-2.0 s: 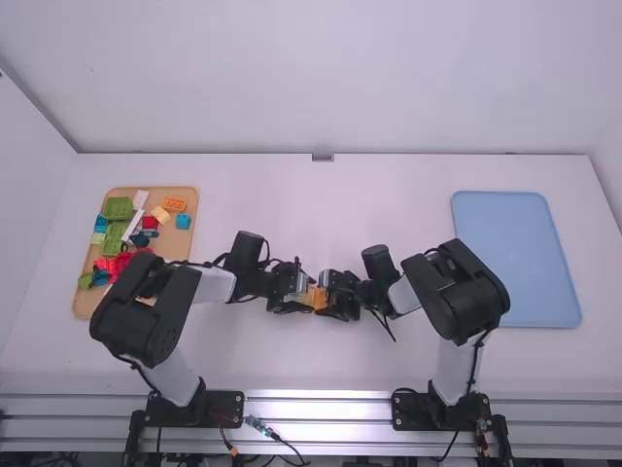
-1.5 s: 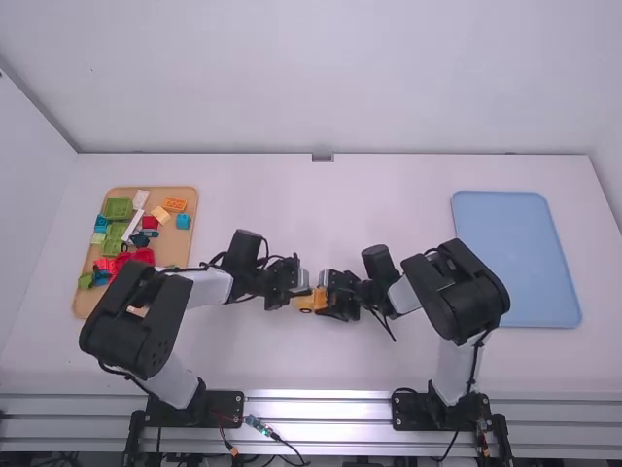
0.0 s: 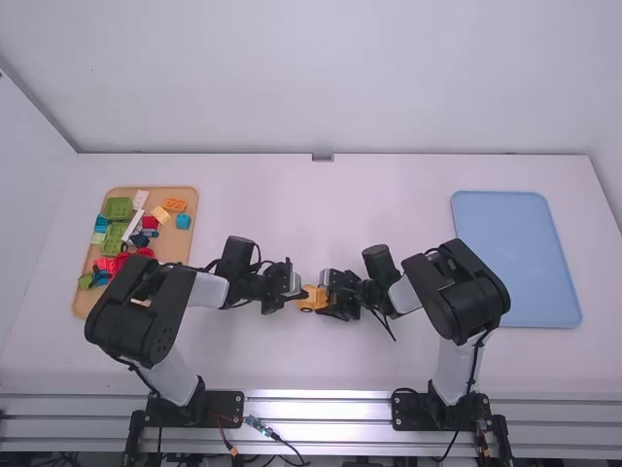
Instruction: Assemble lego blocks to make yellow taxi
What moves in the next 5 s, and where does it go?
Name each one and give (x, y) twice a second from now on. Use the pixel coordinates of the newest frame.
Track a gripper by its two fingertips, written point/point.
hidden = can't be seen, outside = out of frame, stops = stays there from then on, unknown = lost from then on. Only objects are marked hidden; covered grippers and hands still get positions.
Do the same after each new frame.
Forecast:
robot's left gripper: (308, 295)/(308, 295) (309, 297)/(309, 297) (312, 292)/(312, 292) (311, 275)/(311, 275) (272, 239)/(282, 258) (265, 232)/(284, 264) (265, 231)/(284, 264) (248, 231)/(275, 256) (210, 217)/(248, 219) (159, 201)/(197, 186) (144, 188)/(179, 170)
robot's right gripper: (316, 310)/(318, 289) (316, 310)/(318, 289) (319, 307)/(321, 286) (318, 308)/(320, 287) (317, 311)/(320, 284) (317, 316)/(321, 280) (324, 309)/(334, 272) (338, 266)/(366, 234) (351, 258)/(385, 233) (357, 238)/(395, 218) (358, 239)/(395, 219)

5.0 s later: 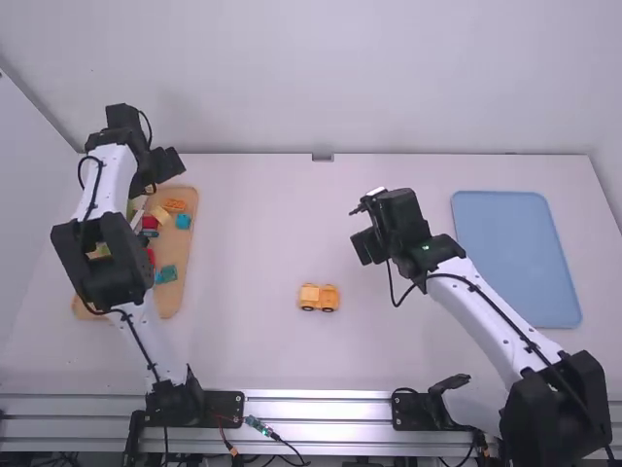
yellow lego block: (160, 215) (160, 215) (160, 215) (161, 215) (161, 216) (161, 217) (161, 218) (161, 219) hidden hidden (323, 272)
robot's left gripper: (144, 188)/(179, 170) (157, 196)/(172, 188) (145, 213)/(160, 202) (148, 212)/(162, 202) (152, 218)/(166, 209) (156, 224)/(169, 215) (158, 219)/(164, 215) (156, 207)/(163, 202) (205, 217)/(214, 215) (262, 259)/(269, 263) (306, 268)/(310, 275)
robot's right gripper: (358, 239)/(395, 219) (358, 239)/(395, 218) (358, 236)/(395, 216) (358, 237)/(395, 216) (358, 237)/(395, 216) (358, 237)/(395, 216) (358, 237)/(395, 216) (358, 237)/(395, 216) (357, 235)/(395, 217) (370, 231)/(411, 220) (413, 232)/(456, 237)

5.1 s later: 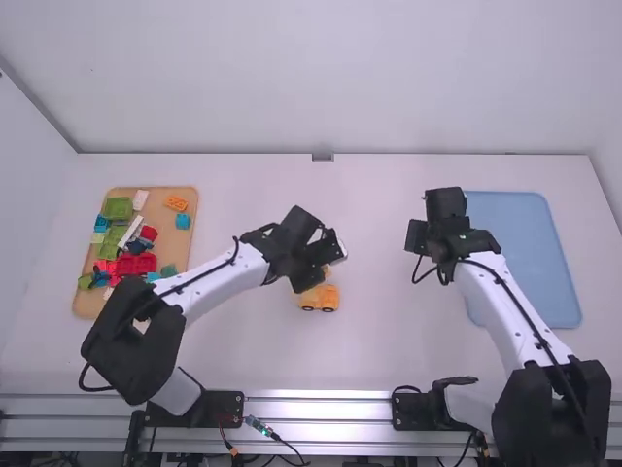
yellow lego block: (323, 272) (345, 275) (368, 291) (372, 299) (369, 297) (368, 297) (368, 297) (368, 297) (368, 298) (368, 301) hidden
robot's left gripper: (314, 268)/(318, 276) (336, 273)/(338, 282) (366, 286)/(366, 295) (366, 299)/(365, 308) (364, 292)/(364, 304) (358, 279)/(359, 317) (340, 246)/(345, 286) (301, 243)/(310, 284) (293, 247)/(305, 287) stops
robot's right gripper: (417, 233)/(460, 239) (417, 246)/(461, 244) (415, 263)/(461, 251) (417, 266)/(462, 253) (408, 264)/(450, 250) (409, 264)/(451, 249) (405, 263)/(443, 244) (373, 289)/(391, 254) (364, 305)/(365, 268) (365, 307)/(364, 276) (362, 303)/(362, 290)

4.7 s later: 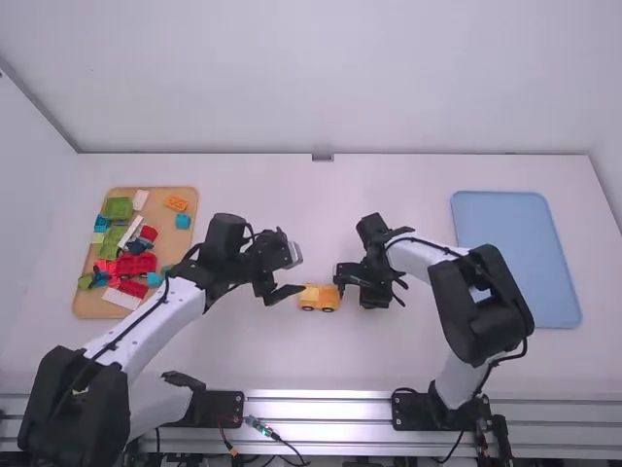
robot's left gripper: (292, 246)/(303, 286) (293, 247)/(304, 287) (293, 246)/(305, 286) (294, 239)/(307, 279) (292, 238)/(307, 276) (289, 236)/(306, 273) stops
robot's right gripper: (365, 307)/(365, 281) (362, 302)/(362, 291) (359, 298)/(362, 289) (357, 288)/(365, 283) (363, 289)/(372, 292) (379, 295)/(382, 304) (369, 293)/(369, 302) (371, 277)/(374, 312) (364, 256)/(386, 287) (360, 233)/(396, 240) (367, 240)/(402, 230)

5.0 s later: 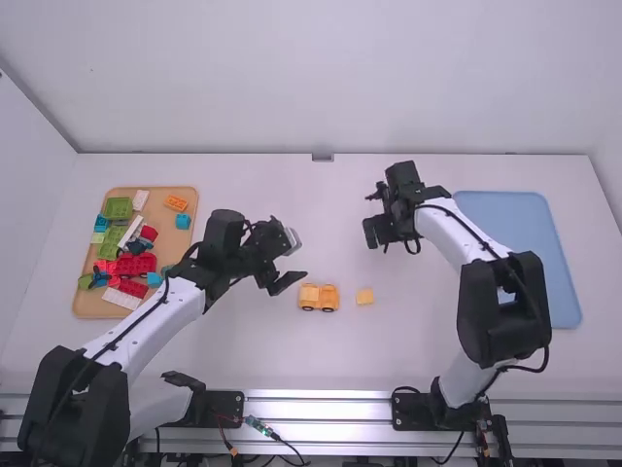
robot's left gripper: (287, 235)/(305, 272) (285, 234)/(304, 270) (300, 255)/(304, 296) (314, 271)/(311, 310) (316, 269)/(312, 309) (316, 268)/(313, 308) (316, 269)/(313, 308) (316, 270)/(313, 310) (316, 270)/(313, 310) (316, 271)/(313, 310) (314, 276)/(311, 315)
robot's right gripper: (367, 240)/(402, 230) (346, 290)/(352, 253) (357, 297)/(360, 255) (357, 305)/(360, 264) (361, 307)/(366, 267) (359, 315)/(359, 276) (366, 311)/(366, 272) (362, 304)/(362, 272) (361, 309)/(360, 282) (361, 308)/(361, 281) (361, 302)/(361, 289)

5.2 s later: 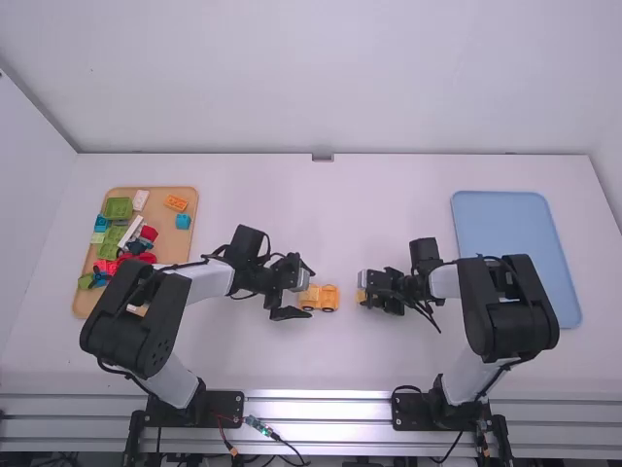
yellow lego block: (364, 297) (363, 295) (362, 290) (355, 293) (343, 294) (338, 294) (334, 294) stops
robot's left gripper: (314, 276)/(311, 314) (313, 277)/(311, 318) (316, 277)/(315, 314) (318, 282)/(317, 311) (317, 282)/(317, 312) (325, 289)/(324, 311) stops
robot's right gripper: (361, 302)/(361, 289) (360, 299)/(360, 290) (358, 296)/(358, 286) (351, 299)/(351, 290) (340, 300)/(339, 290) (330, 297)/(330, 288) stops

